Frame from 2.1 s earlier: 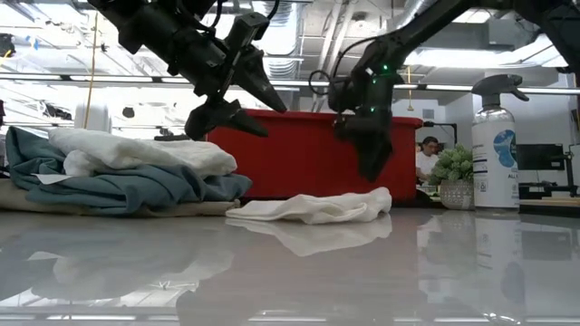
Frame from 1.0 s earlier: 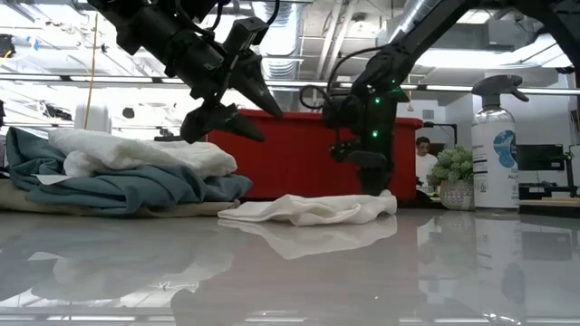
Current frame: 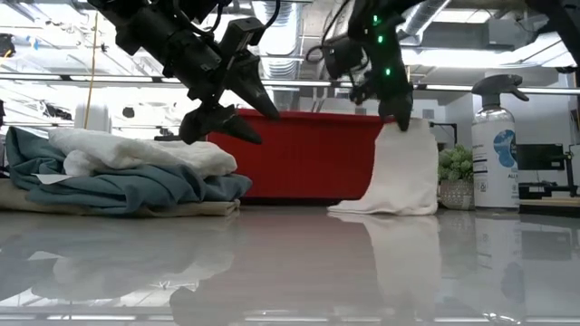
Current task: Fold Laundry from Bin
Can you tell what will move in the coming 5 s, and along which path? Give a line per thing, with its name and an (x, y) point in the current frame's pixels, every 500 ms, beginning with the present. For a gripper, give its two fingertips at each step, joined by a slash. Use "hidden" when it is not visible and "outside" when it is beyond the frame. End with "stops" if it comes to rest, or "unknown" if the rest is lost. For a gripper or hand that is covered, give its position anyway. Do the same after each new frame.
small white towel: (401, 174) (391, 148) (384, 146) (372, 166) (372, 183) (382, 194) (393, 205) (395, 210) (392, 209) (394, 199) (393, 190)
robot's left gripper: (263, 140)/(277, 119) (262, 139)/(276, 116) (262, 139)/(276, 116) (262, 139)/(275, 116) (265, 138)/(277, 119) (288, 105)/(268, 102) (324, 151)/(307, 164) (344, 196)/(330, 220) (336, 204)/(328, 218) (348, 181)/(348, 182) (358, 131)/(358, 131)
robot's right gripper: (407, 132)/(407, 131) (388, 86)/(388, 85) (380, 84)/(380, 83) (367, 122)/(367, 122) (451, 126)/(413, 131) (466, 130)/(441, 127) (511, 117)/(482, 119) (527, 112)/(500, 117) (534, 111)/(504, 116) (529, 111)/(503, 117) (517, 116)/(511, 117)

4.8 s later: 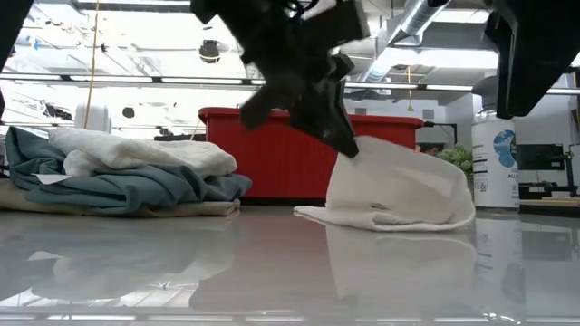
small white towel: (395, 192) (390, 187) (384, 182) (379, 188) (378, 188) (382, 189) (380, 189) (374, 190) (374, 190) (371, 188) (367, 184)
robot's left gripper: (356, 152)/(356, 152) (354, 113)/(354, 113) (359, 112)/(359, 112) (334, 132)/(334, 132) (332, 131)/(332, 131) (336, 129)/(336, 129) (341, 132)/(340, 132) (342, 136)/(341, 136) (344, 136)/(344, 136) (343, 136)/(343, 136) (338, 133)/(338, 133)
robot's right gripper: (522, 117)/(508, 119) (489, 99)/(496, 100) (453, 115)/(454, 115) (419, 187)/(419, 187) (440, 86)/(440, 86) (336, 109)/(336, 109) (295, 181)/(295, 181) (283, 196)/(283, 196) (287, 206)/(287, 206) (285, 210)/(285, 210) (288, 211)/(288, 211)

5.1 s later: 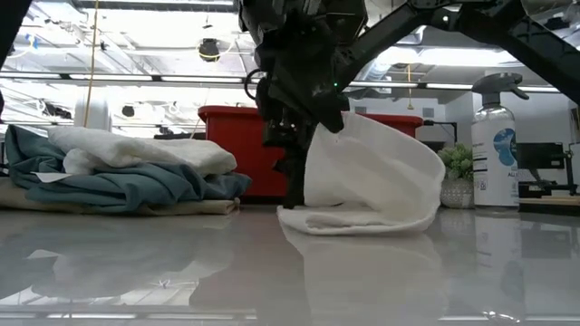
small white towel: (366, 183) (343, 188) (319, 196) (300, 202) (286, 203) (276, 203) (266, 202) (266, 203) (266, 203) (266, 206) (265, 208)
robot's left gripper: (337, 132)/(338, 132) (299, 141)/(300, 141) (269, 161)/(270, 160) (243, 181)/(243, 181) (222, 184)/(222, 184) (212, 186)/(213, 186) (167, 184)/(167, 189) (218, 64)/(239, 58) (250, 121)/(275, 115) (224, 237)/(243, 240) (207, 255)/(221, 261)
robot's right gripper: (288, 211)/(288, 211) (289, 211)/(289, 211) (294, 213)/(294, 213) (295, 213)/(295, 213) (299, 214)/(299, 214) (303, 215)/(303, 215) (304, 215)/(304, 215) (304, 215)/(304, 215) (301, 215)/(301, 215) (302, 215)/(302, 215) (313, 183)/(306, 185)

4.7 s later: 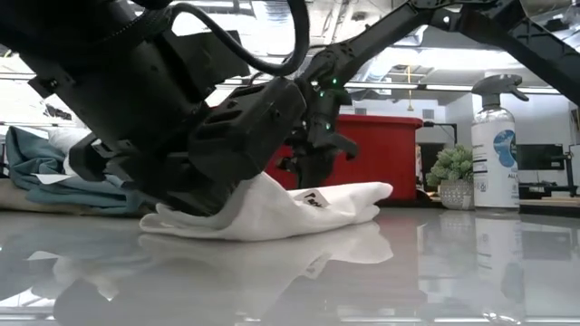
small white towel: (266, 208) (265, 208) (265, 208) (265, 208) (266, 209) (264, 209) (259, 210) (252, 210) (245, 210) stops
robot's left gripper: (212, 247)/(228, 252) (202, 255)/(216, 261) (203, 253)/(216, 259) (202, 253)/(215, 259) (201, 251)/(213, 258) (200, 250)/(212, 258) (201, 248)/(214, 255) (200, 247)/(212, 255) (193, 248)/(205, 256) (197, 241)/(209, 248) (200, 239)/(211, 247)
robot's right gripper: (301, 205)/(299, 205) (309, 182)/(296, 185) (308, 196)/(291, 198) (313, 197)/(298, 199) (324, 213)/(315, 214) (315, 198)/(311, 199) (306, 192)/(306, 192) (282, 179)/(281, 179) (293, 178)/(290, 178) (307, 121)/(307, 121) (330, 212)/(330, 212)

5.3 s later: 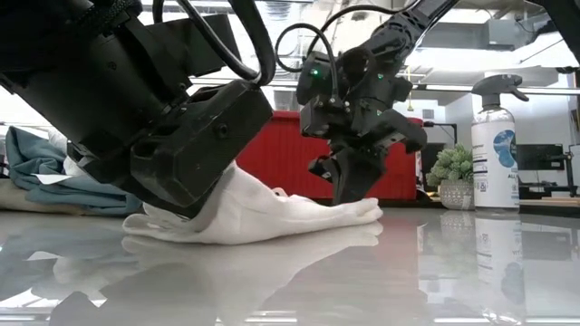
small white towel: (244, 210) (251, 209) (270, 209) stops
robot's left gripper: (198, 238)/(209, 245) (215, 108)/(228, 107) (229, 15)/(239, 13) (301, 0)/outside (238, 54)/(236, 49) (262, 106)/(259, 103) (298, 151)/(295, 150) (291, 209)/(289, 210) (289, 219)/(286, 219) stops
robot's right gripper: (346, 225)/(346, 225) (339, 220)/(338, 220) (341, 133)/(339, 134) (459, 52)/(437, 68) (343, 65)/(327, 73) (330, 171)/(312, 159) (347, 214)/(322, 192) (324, 205)/(300, 182) (335, 206)/(298, 183) (310, 194)/(279, 175) (302, 249)/(279, 223)

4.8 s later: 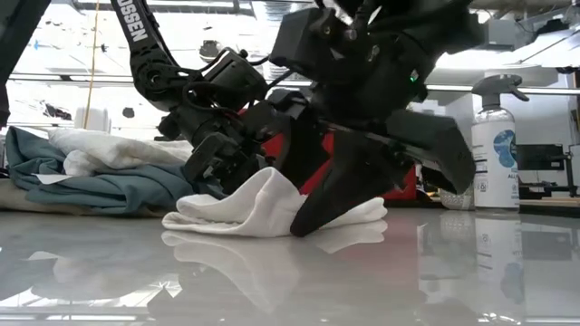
small white towel: (269, 208) (269, 203) (270, 197) (272, 186) (284, 172) (298, 177) (304, 177) (303, 186) (303, 190) stops
robot's left gripper: (287, 220)/(284, 220) (286, 222)/(283, 221) (279, 228)/(276, 228) (278, 229)/(275, 229) (278, 228)/(276, 228) (279, 227)/(277, 226) (279, 227)/(277, 226) (279, 226)/(277, 225) (280, 225)/(278, 224) (292, 213)/(290, 212) (294, 211)/(293, 208)
robot's right gripper: (301, 234)/(270, 208) (292, 231)/(292, 230) (298, 196)/(298, 196) (290, 174)/(290, 174) (306, 139)/(306, 140) (307, 156)/(307, 156) (315, 151)/(315, 152) (322, 173)/(323, 173) (332, 184)/(332, 184) (326, 179)/(331, 182) (310, 150)/(316, 160)

